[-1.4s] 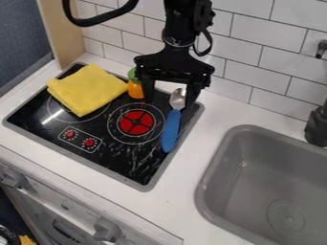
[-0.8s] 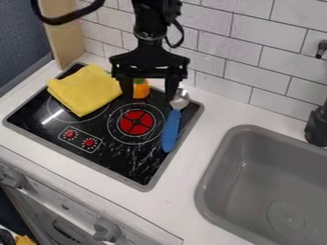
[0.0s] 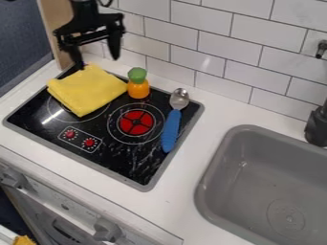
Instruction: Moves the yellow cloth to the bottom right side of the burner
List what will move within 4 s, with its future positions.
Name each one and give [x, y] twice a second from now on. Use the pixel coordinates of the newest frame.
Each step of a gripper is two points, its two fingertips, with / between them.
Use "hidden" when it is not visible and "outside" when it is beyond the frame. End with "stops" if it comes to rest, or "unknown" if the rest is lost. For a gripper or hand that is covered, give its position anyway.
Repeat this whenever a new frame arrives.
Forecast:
yellow cloth: [87, 89] [87, 89] [87, 89] [87, 91] [87, 96] [94, 109] [101, 125] [107, 142] [114, 158]
black robot gripper: [81, 69]/[116, 59] [76, 83]/[108, 73] [74, 93]/[105, 83] [74, 101]/[104, 91] [74, 108]/[104, 97] [82, 119]/[112, 108] [87, 135]/[120, 125] [92, 151]/[127, 141] [98, 166]/[135, 158]

